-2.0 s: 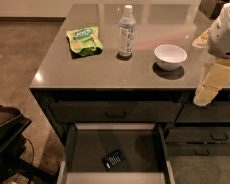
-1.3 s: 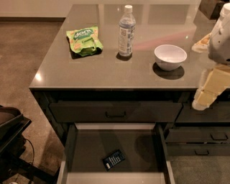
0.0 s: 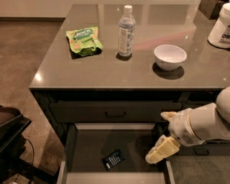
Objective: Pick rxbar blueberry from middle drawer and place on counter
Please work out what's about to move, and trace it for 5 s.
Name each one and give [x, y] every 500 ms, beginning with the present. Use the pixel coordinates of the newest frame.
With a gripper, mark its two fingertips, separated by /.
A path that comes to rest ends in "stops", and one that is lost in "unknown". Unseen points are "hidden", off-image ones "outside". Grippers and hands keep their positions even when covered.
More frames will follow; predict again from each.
robot gripper with tan fingers: [161, 114]/[147, 161] [158, 125]/[139, 168] [148, 137]/[128, 171] [149, 137]/[128, 171] [145, 135]/[123, 166] [140, 133]/[118, 163] [140, 135]/[117, 164] [128, 139]/[103, 166] [122, 142]/[98, 167] [121, 143]/[98, 169] [119, 140]/[100, 168]

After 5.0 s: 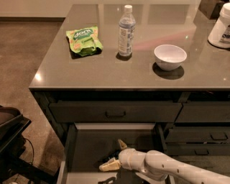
dark blue snack bar: [114, 160] [114, 160] [114, 160] [114, 160] [114, 160] [114, 160] [114, 160] [113, 160] [114, 157] stops
robot gripper with tan fingers: [119, 140]/[100, 168] [118, 140]/[100, 168] [117, 139]/[100, 169] [118, 140]/[101, 170] [120, 137]/[105, 169] [119, 139]/[104, 171] [119, 142]/[103, 172] [118, 143]/[102, 170] [117, 143]/[104, 164] [115, 144]/[105, 159] [115, 145]/[106, 159]

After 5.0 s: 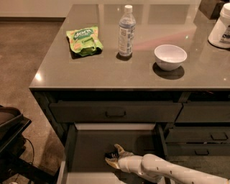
dark blue snack bar: [115, 156] [115, 157] [116, 159] [117, 161] stops
robot gripper with tan fingers: [115, 145]/[106, 159] [113, 148]/[107, 158] [111, 152]/[109, 157] [111, 156]/[111, 158] [114, 163]/[114, 165] [115, 158]/[114, 160] [114, 158]/[114, 160] [117, 155]/[111, 163] [122, 150]/[107, 172] [126, 145]/[106, 179] [125, 144]/[106, 178]

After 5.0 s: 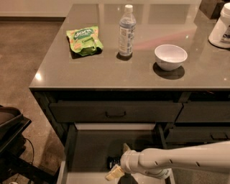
dark blue snack bar: [117, 162] [117, 162] [117, 162] [117, 162] [117, 162] [117, 163] [117, 162] [116, 161] [116, 161] [115, 168] [112, 177]
robot gripper with tan fingers: [125, 144]/[106, 178] [124, 144]/[106, 178] [125, 146]/[107, 180] [126, 147]/[108, 180] [126, 148]/[107, 180] [122, 152]/[110, 173] [120, 154]/[111, 168] [119, 155]/[112, 166] [119, 155]/[112, 166] [118, 161]/[111, 173] [116, 172]/[109, 180]

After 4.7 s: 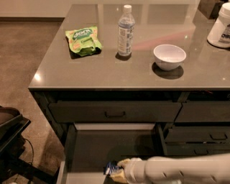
dark blue snack bar: [115, 170] [110, 180] [110, 183] [111, 182] [112, 171] [112, 154] [112, 146] [113, 137] [101, 112] [83, 82] [73, 70]
robot gripper with tan fingers: [118, 164]/[110, 176] [115, 177]/[108, 182] [115, 179]/[108, 183] [116, 176]/[108, 183] [116, 162]/[108, 175] [115, 143]/[108, 163] [115, 135]/[107, 157] [115, 125]/[109, 148] [103, 97]/[100, 121] [84, 67]/[84, 90] [74, 55]/[75, 77]

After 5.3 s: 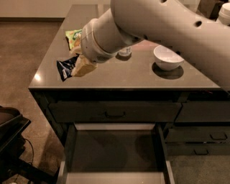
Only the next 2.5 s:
dark blue snack bar: [70, 67] [92, 60] [109, 57] [112, 62] [111, 61] [113, 60]
robot gripper with tan fingers: [70, 53]/[72, 74] [92, 46]/[93, 66] [109, 43]/[110, 63] [112, 50]/[112, 68] [112, 50]/[112, 67] [112, 47]/[111, 67]

